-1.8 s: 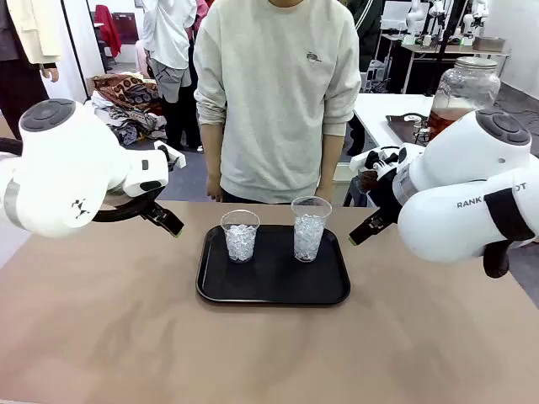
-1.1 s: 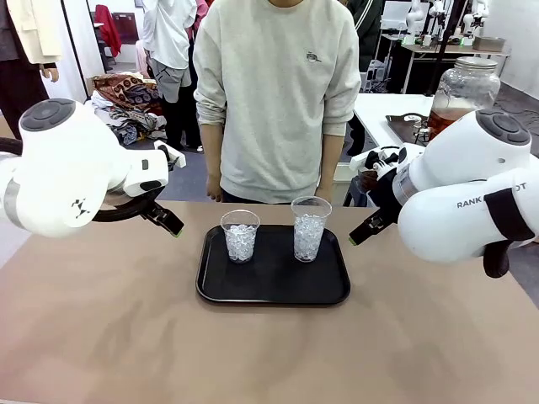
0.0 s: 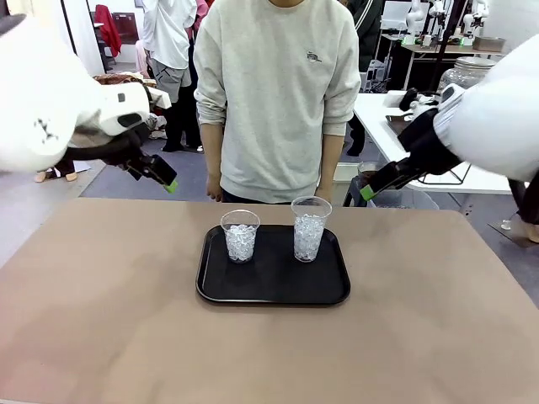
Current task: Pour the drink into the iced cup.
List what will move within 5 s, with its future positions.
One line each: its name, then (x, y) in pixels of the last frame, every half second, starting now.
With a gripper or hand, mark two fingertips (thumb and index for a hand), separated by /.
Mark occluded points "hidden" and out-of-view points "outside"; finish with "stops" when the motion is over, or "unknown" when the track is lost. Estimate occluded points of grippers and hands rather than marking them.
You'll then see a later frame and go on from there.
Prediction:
hand on the left: (219, 200)/(213, 199) (219, 200)/(213, 199) (219, 200)/(213, 199) (226, 199)/(220, 198) (231, 199)/(225, 197) (230, 201)/(224, 199) (224, 200)/(220, 200) (227, 178)/(232, 180) (229, 157)/(243, 159) (278, 171)/(293, 191) (292, 176)/(306, 201)
hand on the right: (318, 205)/(323, 208) (318, 205)/(323, 208) (318, 205)/(323, 208) (324, 205)/(330, 208) (328, 204)/(334, 207) (328, 203)/(334, 206) (323, 204)/(328, 207) (319, 202)/(324, 205) (314, 201)/(319, 204) stops
robot's left gripper: (173, 188)/(143, 175) (166, 178)/(142, 182) (161, 188)/(143, 200) (161, 187)/(142, 197) (157, 180)/(140, 198) (154, 174)/(145, 199) (158, 180)/(153, 208) stops
robot's right gripper: (394, 187)/(364, 194) (404, 191)/(382, 181) (408, 202)/(393, 184) (411, 203)/(395, 185) (406, 202)/(396, 172) (405, 212)/(400, 177) stops

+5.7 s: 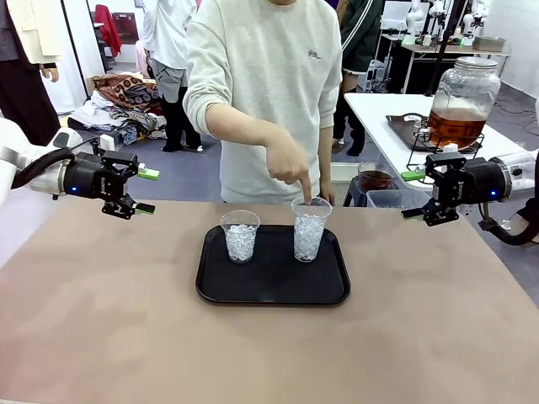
hand on the left: (295, 178)/(308, 204) (295, 176)/(308, 202) (295, 175)/(307, 200) (295, 172)/(309, 196) (296, 169)/(312, 194) (296, 169)/(312, 193) (296, 169)/(310, 193) (296, 169)/(309, 193) (295, 170)/(308, 194) (291, 167)/(304, 188) (282, 159)/(294, 173)
hand on the right: (323, 203)/(328, 206) (327, 204)/(333, 208) (331, 206)/(337, 209) stops
robot's right gripper: (403, 215)/(403, 178) (402, 214)/(403, 179) (402, 205)/(405, 187) (400, 203)/(403, 189) (393, 198)/(398, 189) (370, 196)/(377, 210) (364, 200)/(371, 216) (362, 200)/(369, 219) (347, 209)/(353, 232) (336, 216)/(342, 239) (336, 216)/(341, 239)

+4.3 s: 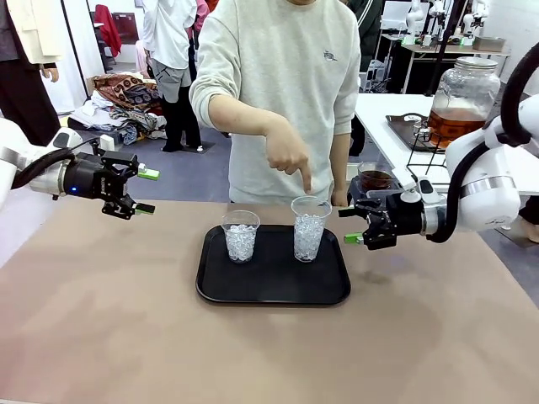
tall clear plastic cup with ice: (309, 230) (309, 230) (309, 230) (309, 230) (309, 230) (309, 230) (308, 229) (307, 229) (307, 229) (305, 229) (312, 200)
hand on the left: (295, 170)/(307, 194) (286, 163)/(298, 179) (277, 155)/(288, 164) (258, 157)/(265, 161) (231, 186)/(227, 189) (227, 199)/(222, 201) (227, 203)/(221, 205) stops
robot's right gripper: (339, 214)/(344, 238) (336, 216)/(341, 239) (335, 218)/(340, 241) (328, 220)/(332, 243) (321, 221)/(325, 242) (315, 223)/(319, 244) (306, 222)/(311, 243) (300, 220)/(304, 240) (295, 219)/(297, 237) (292, 221)/(293, 235) (296, 206)/(300, 219)

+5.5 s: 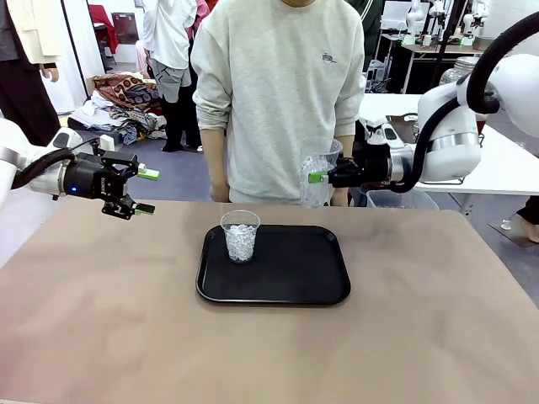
hand on the left: (226, 204)/(220, 205) (225, 204)/(219, 206) (224, 205)/(218, 206) (222, 205)/(217, 206) (218, 204)/(212, 206) (212, 204)/(205, 206) (209, 203)/(202, 206) stops
hand on the right: (333, 206)/(339, 210) (327, 198)/(332, 203) (312, 143)/(325, 149) (298, 129)/(338, 134) (296, 143)/(347, 148) (297, 145)/(344, 150) (297, 146)/(342, 150) (297, 146)/(341, 151) (296, 145)/(340, 151) stops
robot's right gripper: (301, 167)/(307, 178) (304, 160)/(310, 169) (303, 160)/(310, 170) (303, 160)/(310, 170) (303, 160)/(309, 170) (303, 160)/(309, 170) (303, 160)/(309, 170) (303, 160)/(309, 170) (308, 160)/(316, 172) (332, 167)/(340, 180) (356, 185)/(367, 203)

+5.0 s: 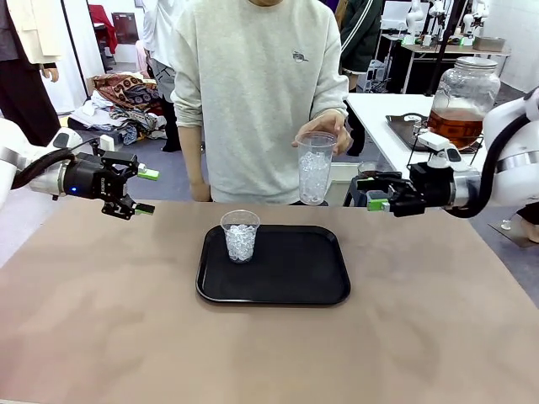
tall clear plastic cup with ice: (315, 167) (317, 165) (322, 162) (342, 159) (362, 155) (377, 154) (389, 155) (400, 155) stops
hand on the left: (208, 201)/(202, 204) (208, 202)/(202, 205) (222, 198)/(216, 200) (290, 171)/(288, 174) (358, 145)/(360, 148) (394, 132)/(398, 133) (410, 126)/(414, 125) (422, 122)/(428, 118) (425, 121)/(430, 117) stops
hand on the right: (294, 145)/(337, 151) (296, 141)/(339, 149) (303, 138)/(343, 146) (325, 134)/(359, 140) (347, 130)/(374, 134) (367, 133)/(387, 133) (387, 141)/(399, 136) (404, 146)/(408, 139) (405, 144)/(411, 138) stops
robot's right gripper: (356, 185)/(367, 203) (370, 191)/(380, 211) stops

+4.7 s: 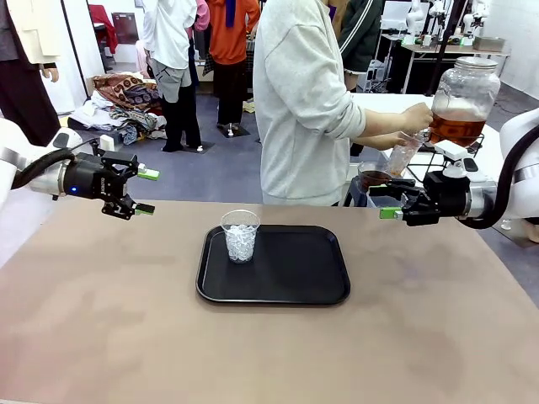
tall clear plastic cup with ice: (402, 154) (402, 154) (402, 154) (402, 154) (402, 154) (402, 154) (402, 154) (402, 154) (401, 154) (399, 155) (373, 144)
hand on the left: (429, 121)/(434, 118) (429, 121)/(434, 118) (429, 121)/(434, 118) (430, 121)/(435, 118) (430, 121)/(435, 118) (430, 121)/(435, 118) (430, 121)/(435, 118) (429, 121)/(434, 118) (425, 123)/(431, 118) (423, 122)/(428, 111) (401, 129)/(407, 116)
hand on the right: (407, 143)/(413, 138) (407, 143)/(413, 138) (407, 143)/(413, 138) (407, 143)/(413, 138) (407, 143)/(413, 138) (407, 143)/(413, 138) (407, 143)/(413, 138) (407, 143)/(413, 138) (405, 142)/(412, 138) (402, 143)/(409, 138) (367, 136)/(385, 131)

